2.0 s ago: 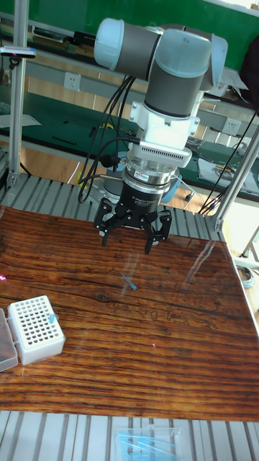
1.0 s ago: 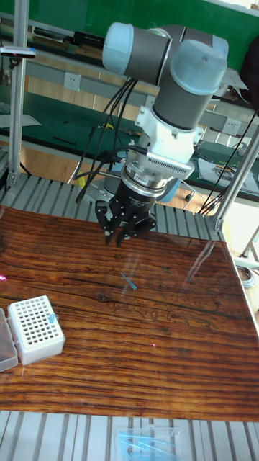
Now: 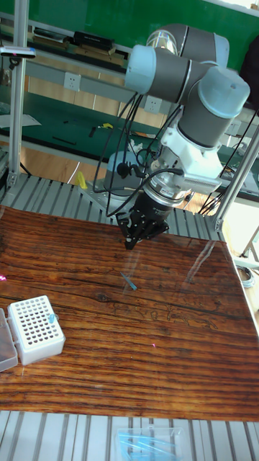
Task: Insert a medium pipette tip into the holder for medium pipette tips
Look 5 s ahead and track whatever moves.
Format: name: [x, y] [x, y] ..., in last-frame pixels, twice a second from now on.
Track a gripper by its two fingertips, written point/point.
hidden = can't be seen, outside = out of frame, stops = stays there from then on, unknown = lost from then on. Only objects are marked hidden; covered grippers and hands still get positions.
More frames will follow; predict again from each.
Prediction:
black two-finger gripper: [127, 248]/[131, 249] [133, 259]/[135, 260] [136, 263]/[139, 263] [139, 266]/[142, 266] [140, 267]/[143, 267] [139, 269]/[142, 269] [140, 268]/[143, 268] [141, 264]/[143, 264] [135, 267]/[139, 266] [133, 276]/[142, 274] [133, 281]/[143, 279]

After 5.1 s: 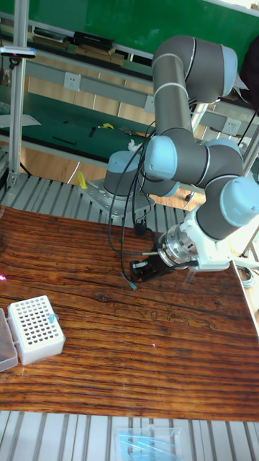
black two-finger gripper: [133, 281]/[142, 279] [131, 280]/[141, 278] [130, 279]/[140, 276] [130, 284]/[140, 281] [131, 285]/[141, 283] [132, 287]/[141, 284] [132, 288]/[139, 285] [131, 288]/[136, 285] [131, 288]/[136, 285] [131, 288]/[135, 285] [132, 287]/[136, 283]

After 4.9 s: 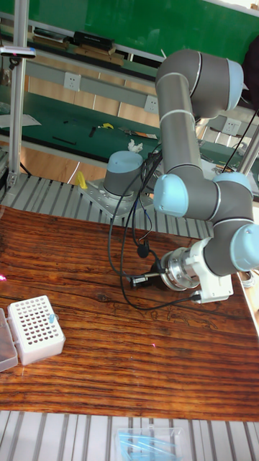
blue pipette tip: [130, 281] [132, 278] [134, 274] [138, 266] [142, 258] [141, 262] [138, 263] [135, 264] [132, 267] [129, 280] [118, 289]
black two-finger gripper: [132, 287]/[136, 284] [134, 285]/[138, 282] [137, 280]/[141, 277] [141, 271]/[145, 269] [145, 262]/[149, 260] [145, 266]/[149, 264] [142, 266]/[146, 264] [139, 266]/[143, 265] [135, 268]/[140, 267] [133, 280]/[138, 279] [121, 286]/[127, 285]

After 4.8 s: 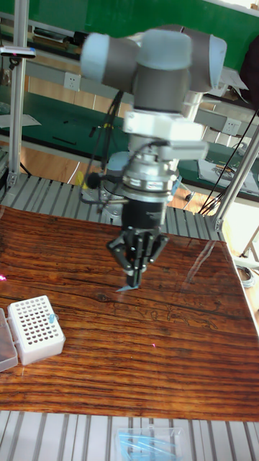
blue pipette tip: [128, 288] [102, 290] [82, 296] [64, 300] [56, 301] [48, 302] [40, 303] [34, 307] [33, 312] [33, 319] [34, 325]
black two-finger gripper: [132, 286]/[137, 286] [105, 286]/[111, 285] [84, 290]/[91, 289] [65, 294]/[72, 293] [56, 295]/[64, 294] [47, 297]/[54, 297] [37, 300]/[45, 299] [30, 304]/[38, 303] [29, 309]/[37, 309] [30, 315]/[38, 315] [31, 321]/[38, 321]

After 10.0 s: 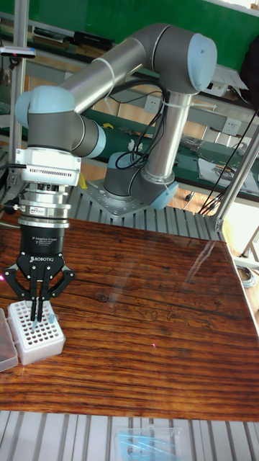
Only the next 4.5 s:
blue pipette tip: [35, 325] [35, 325] [35, 326] [34, 327] [33, 330] stops
black two-finger gripper: [32, 320]/[40, 321] [32, 321]/[40, 322] [32, 322]/[40, 323] [32, 323]/[40, 323] [30, 321]/[44, 320] [49, 311]/[58, 311] [67, 302]/[73, 302] [85, 293]/[88, 294] [103, 286]/[106, 286] [121, 278]/[124, 279]

